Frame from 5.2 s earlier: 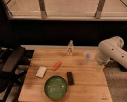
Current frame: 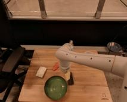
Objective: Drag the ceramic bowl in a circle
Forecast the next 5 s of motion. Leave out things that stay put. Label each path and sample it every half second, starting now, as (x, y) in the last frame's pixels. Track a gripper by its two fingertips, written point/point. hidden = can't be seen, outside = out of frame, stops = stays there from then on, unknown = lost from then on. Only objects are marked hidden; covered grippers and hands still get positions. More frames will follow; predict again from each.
green ceramic bowl: (56, 88) (56, 88) (56, 87) (56, 87) (57, 87) (57, 87) (57, 86) (57, 86) stops
robot's right gripper: (67, 81)/(60, 72) (57, 81)/(51, 71) (60, 83)/(54, 73) (60, 83)/(55, 73) (60, 83)/(55, 74) (60, 83)/(55, 74) (60, 83)/(55, 73) (60, 82)/(55, 72) (60, 81)/(56, 72) (60, 80)/(56, 71) (60, 79)/(56, 71)

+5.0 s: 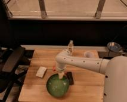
green ceramic bowl: (58, 85) (59, 83) (60, 81) (61, 79) (62, 77) (62, 75) (63, 73) (64, 71) (67, 72) (70, 74) (73, 76)
black rectangular eraser: (70, 78) (71, 78) (72, 78) (72, 77) (73, 77) (73, 77) (74, 76) (75, 76) (77, 77) (81, 78) (84, 80)
robot's right gripper: (60, 79)/(56, 71) (58, 75)/(57, 73) (57, 72)/(57, 71) (57, 70)/(56, 70) (58, 69)/(57, 68) (60, 67)/(59, 67) (60, 66)/(60, 65) (59, 65)/(59, 64) (62, 64)/(62, 64) (67, 64)/(67, 64) (68, 69)/(68, 68)

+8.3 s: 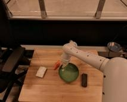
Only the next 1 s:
green ceramic bowl: (69, 72) (72, 74) (75, 78)
robot's right gripper: (62, 67)/(62, 67) (65, 67)/(65, 67) (69, 70)/(68, 69)

